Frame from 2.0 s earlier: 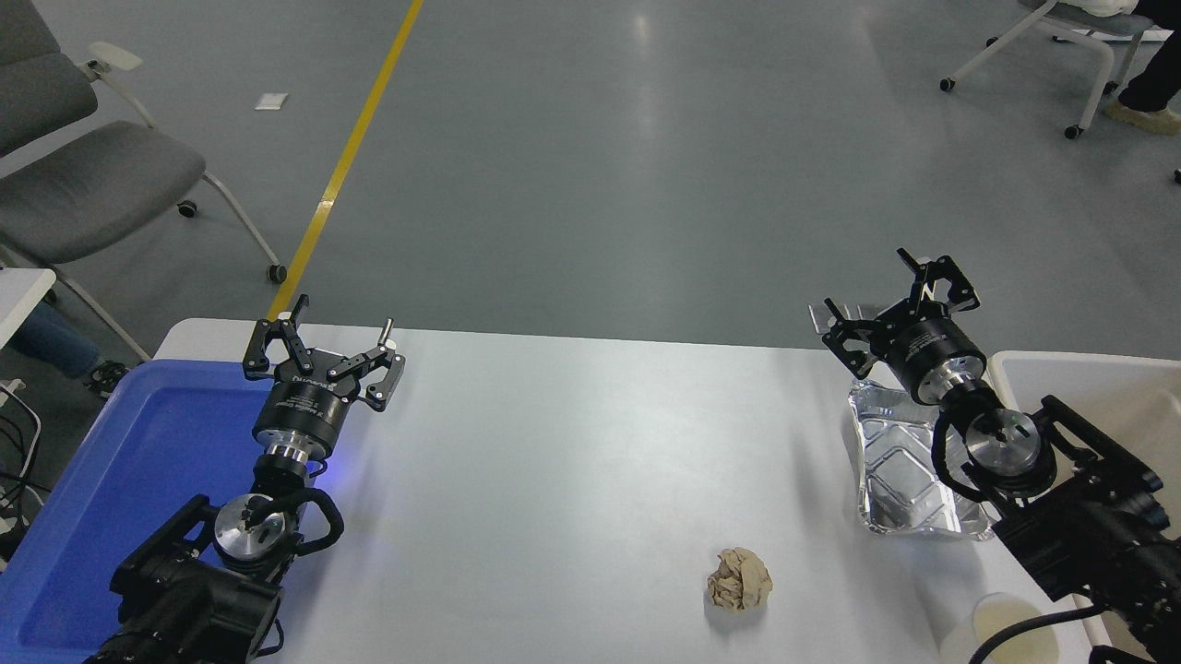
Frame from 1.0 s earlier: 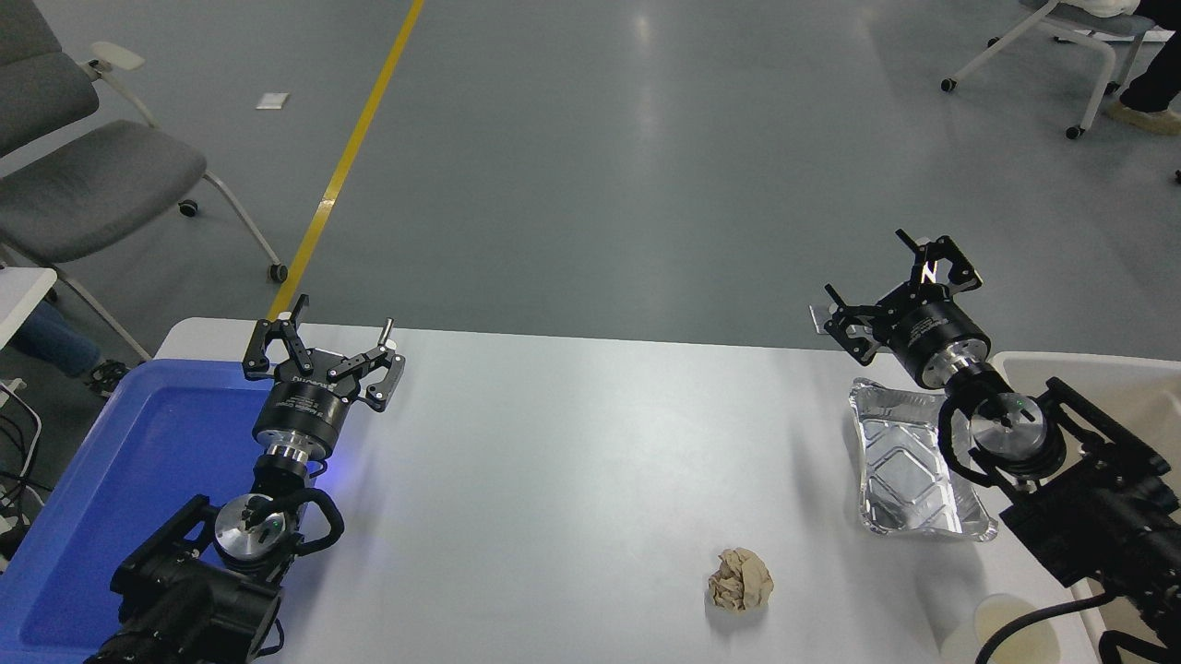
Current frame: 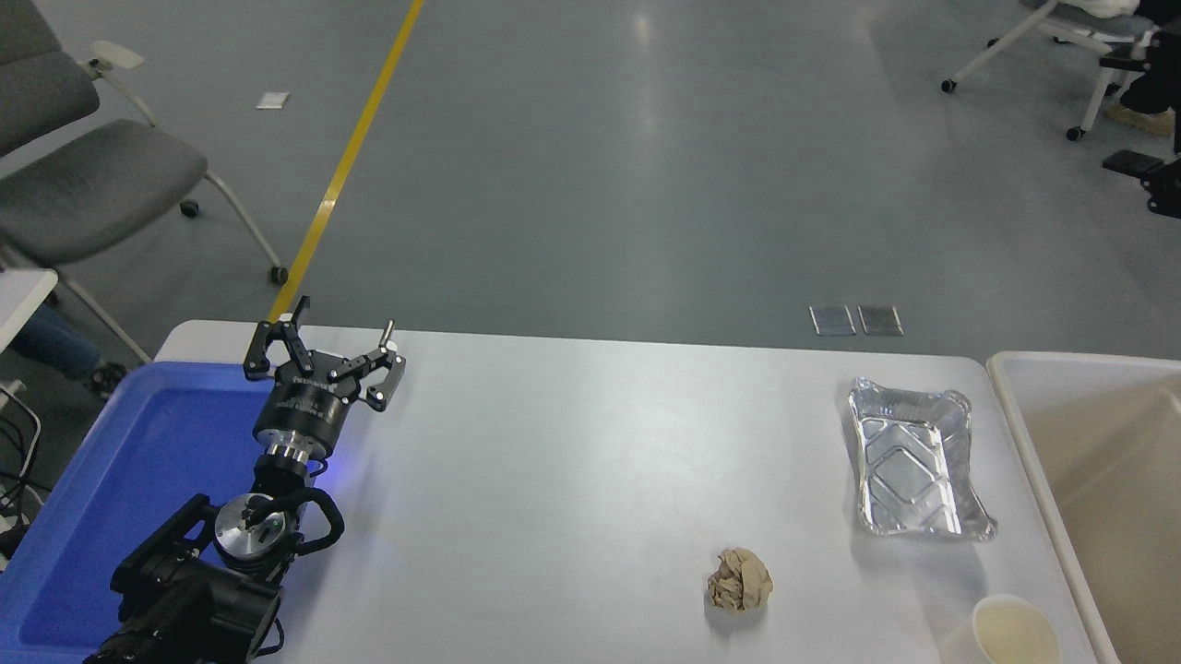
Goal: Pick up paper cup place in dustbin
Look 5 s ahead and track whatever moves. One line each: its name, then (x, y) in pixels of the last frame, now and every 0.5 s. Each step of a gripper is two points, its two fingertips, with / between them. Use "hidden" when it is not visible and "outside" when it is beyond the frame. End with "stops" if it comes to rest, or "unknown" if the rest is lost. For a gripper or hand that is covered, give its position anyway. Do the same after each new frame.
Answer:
right gripper: (1105, 164)/(1102, 61) (1124, 211)/(1056, 142) (1139, 305)/(1027, 275) (1177, 416)/(1066, 401) (1179, 488)/(1101, 463) (1179, 605)/(1107, 570) (1172, 654)/(1094, 614) (1125, 622)/(1057, 587) (1076, 627)/(1022, 600) (1055, 648)/(1010, 623) (1039, 653)/(1012, 634)

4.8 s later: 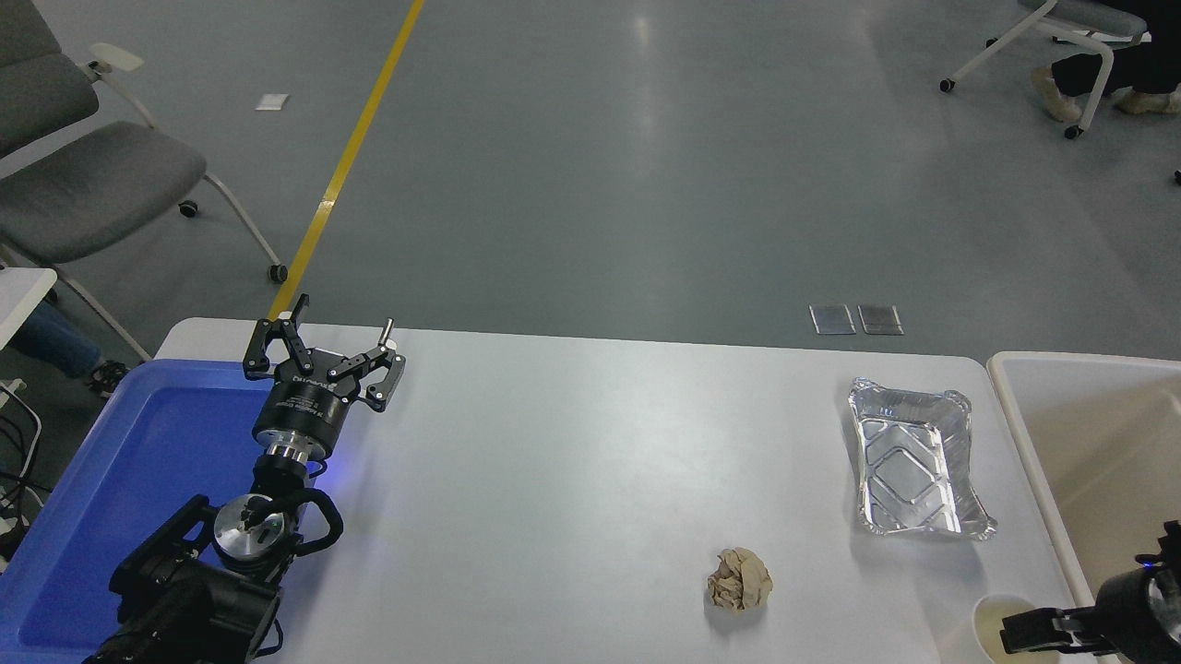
white paper cup: (1000, 635) (1007, 635) (1031, 600) (1072, 406) hidden hidden hidden hidden hidden hidden hidden
right gripper: (1043, 657)/(1002, 635) (1033, 648)/(1026, 633) (1060, 611)/(1055, 597) (1100, 417)/(1092, 406) outside outside outside outside outside outside outside

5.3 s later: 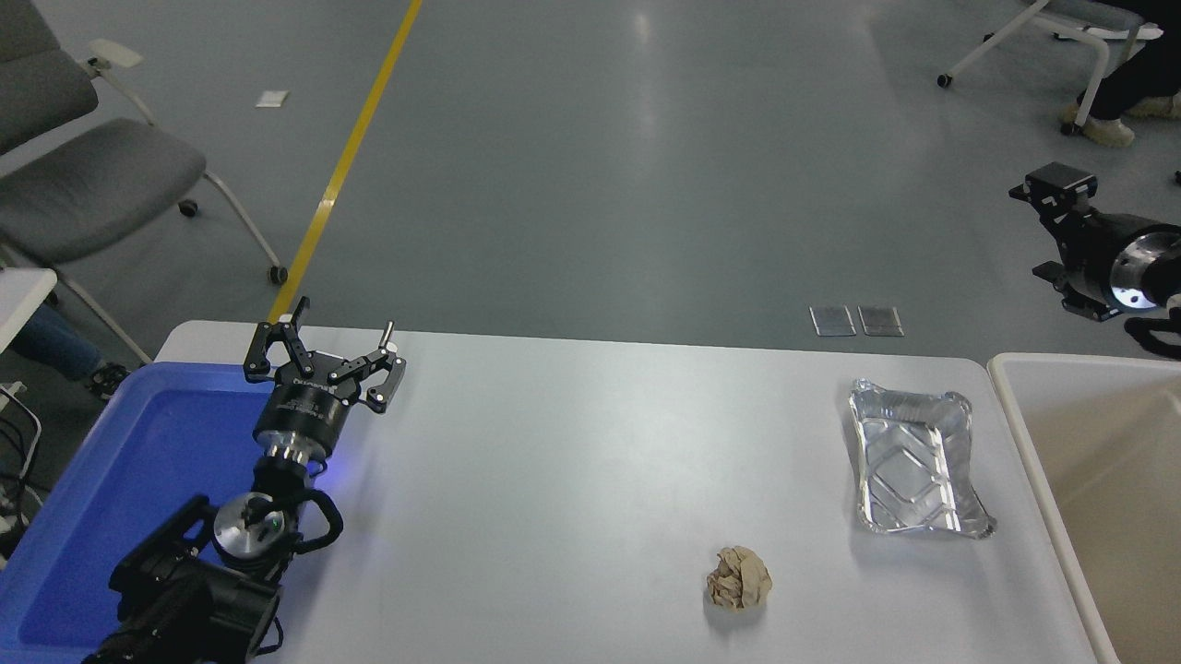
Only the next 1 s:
right gripper: (1035, 271)/(1013, 192) (977, 193)/(902, 144) (884, 327)/(803, 312)

